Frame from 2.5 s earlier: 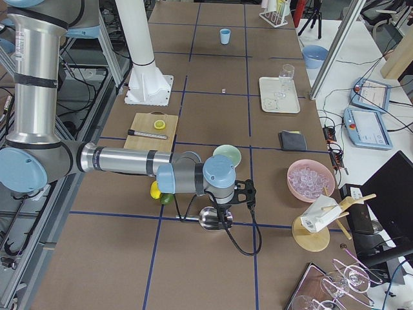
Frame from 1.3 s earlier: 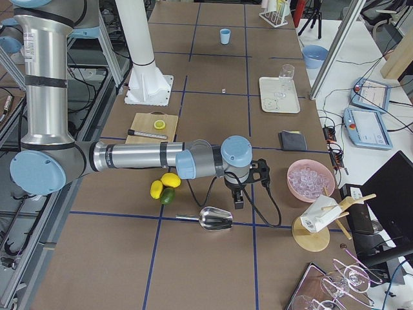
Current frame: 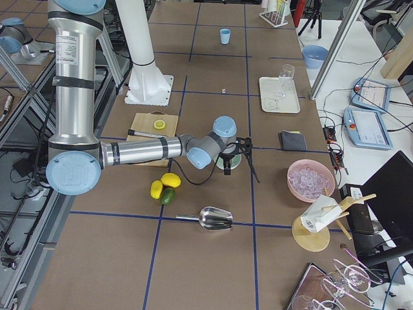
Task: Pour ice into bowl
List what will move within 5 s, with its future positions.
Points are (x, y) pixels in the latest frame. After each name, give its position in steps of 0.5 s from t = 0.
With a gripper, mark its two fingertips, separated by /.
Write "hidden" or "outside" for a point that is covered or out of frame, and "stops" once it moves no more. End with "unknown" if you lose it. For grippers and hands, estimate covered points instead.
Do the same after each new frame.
pale green bowl: (227, 158) (227, 159) hidden hidden hidden hidden (231, 70) (227, 66) (222, 62) stops
robot's left gripper: outside/(226, 3) outside/(227, 4) outside/(227, 4) (224, 3)/(223, 9) (221, 8)/(219, 12) (216, 19)/(216, 24) (215, 28)/(215, 33) (217, 32)/(217, 38) (217, 34)/(217, 41) (219, 34)/(219, 41) (221, 31)/(222, 38)
robot's right gripper: (228, 155)/(228, 172) (225, 163)/(225, 179) (224, 167)/(224, 173) (223, 156)/(223, 157) (231, 135)/(230, 136) (235, 109)/(235, 110) (229, 86)/(229, 87) (220, 74)/(220, 74) (218, 68)/(218, 69) stops

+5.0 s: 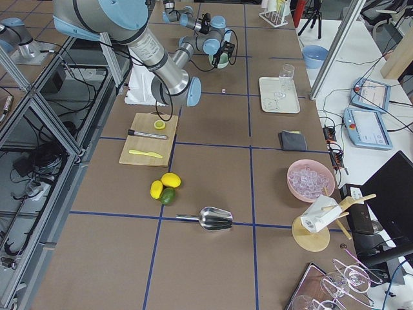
light blue cup: (225, 36) (225, 36) (225, 36) (226, 36) (227, 35) (230, 32) (236, 26) (237, 29) (238, 32) (235, 35) (231, 38)
robot's left gripper: (221, 31)/(222, 38) (222, 33)/(222, 40) (222, 34)/(223, 40) (225, 34)/(226, 41) (229, 32)/(230, 39) (233, 32)/(234, 37) (240, 25)/(239, 31) (242, 27)/(241, 35) (244, 29)/(242, 39) (241, 35)/(238, 45) (233, 42)/(230, 52)
robot's right gripper: (216, 67)/(216, 67) (217, 69)/(217, 70) (220, 72)/(220, 72) (223, 69)/(220, 75) (224, 64)/(220, 74) (226, 62)/(222, 72) (230, 62)/(226, 72) (231, 74)/(227, 85) (232, 80)/(228, 92) stops

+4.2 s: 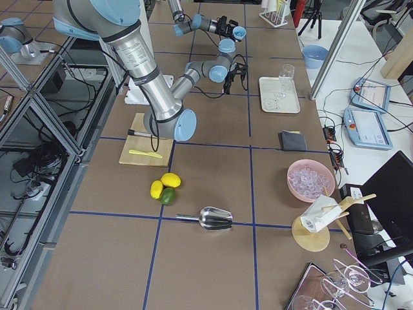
light blue cup: (238, 33) (234, 36) (229, 39) (227, 40) (227, 38) (228, 37) (228, 37) (228, 36) (227, 36) (226, 37) (223, 38)
robot's left gripper: (243, 30)/(241, 40) (238, 39)/(235, 49) (232, 42)/(229, 52) (233, 39)/(230, 47) (233, 38)/(230, 45) (233, 37)/(230, 43) (233, 37)/(231, 43) (233, 36)/(231, 43) (233, 33)/(231, 42) (232, 31)/(230, 42) (229, 36)/(227, 46)

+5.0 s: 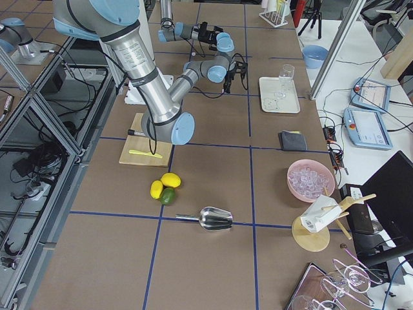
light blue cup: (223, 38) (223, 33) (223, 28) (223, 22) (224, 23) (225, 27) (225, 31) (225, 32) stops
robot's left gripper: (229, 37)/(227, 47) (228, 39)/(225, 47) (228, 34)/(225, 41) (228, 21)/(226, 28) (228, 20)/(227, 26) (228, 26)/(227, 32) (229, 30)/(228, 35) (229, 31)/(228, 36) (229, 33)/(228, 38) (230, 32)/(229, 38) (231, 30)/(229, 38)
robot's right gripper: (232, 80)/(228, 92) (232, 80)/(228, 92) (232, 80)/(228, 92) (232, 79)/(228, 91) (231, 76)/(228, 88) (232, 74)/(228, 86) stops

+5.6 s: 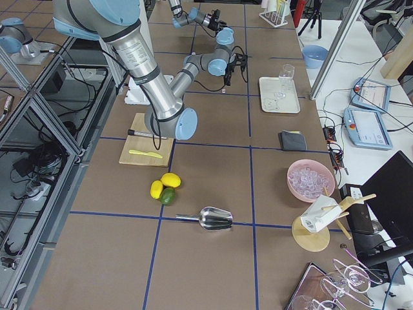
robot's left gripper: (231, 30)/(229, 37) (231, 30)/(229, 37) (230, 29)/(228, 37) (228, 31)/(226, 38) (226, 30)/(224, 36) (224, 27)/(222, 33) (223, 24)/(220, 29) (223, 19)/(220, 24) (226, 15)/(223, 21) (236, 11)/(233, 18) (249, 5)/(247, 14)
robot's right gripper: (232, 72)/(229, 85) (232, 72)/(229, 85) (231, 72)/(228, 85) (231, 72)/(227, 85) (230, 73)/(227, 85) (230, 73)/(226, 85) (228, 73)/(225, 85) (226, 72)/(223, 84) (228, 66)/(225, 77) (227, 63)/(224, 74) (222, 67)/(220, 76)

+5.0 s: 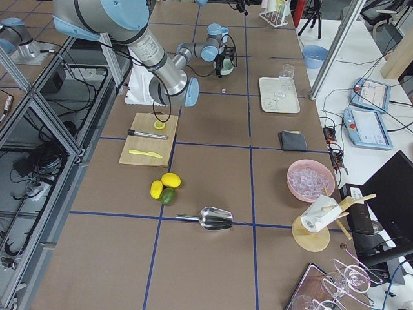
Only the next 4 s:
pale green bowl: (223, 67) (222, 65) (225, 67) (229, 70) (232, 75) (230, 115) (227, 142) (224, 163) (223, 168)
robot's left gripper: (250, 5)/(248, 14) (252, 4)/(249, 14) (248, 7)/(245, 15) (245, 3)/(241, 10) outside/(239, 2) stops
robot's right gripper: (222, 68)/(220, 76) (221, 72)/(221, 73) (225, 64)/(225, 65) (225, 66)/(225, 67) (232, 85)/(232, 86) (232, 125)/(232, 126) (226, 163)/(226, 164) (223, 175)/(223, 176) (224, 171)/(223, 179)

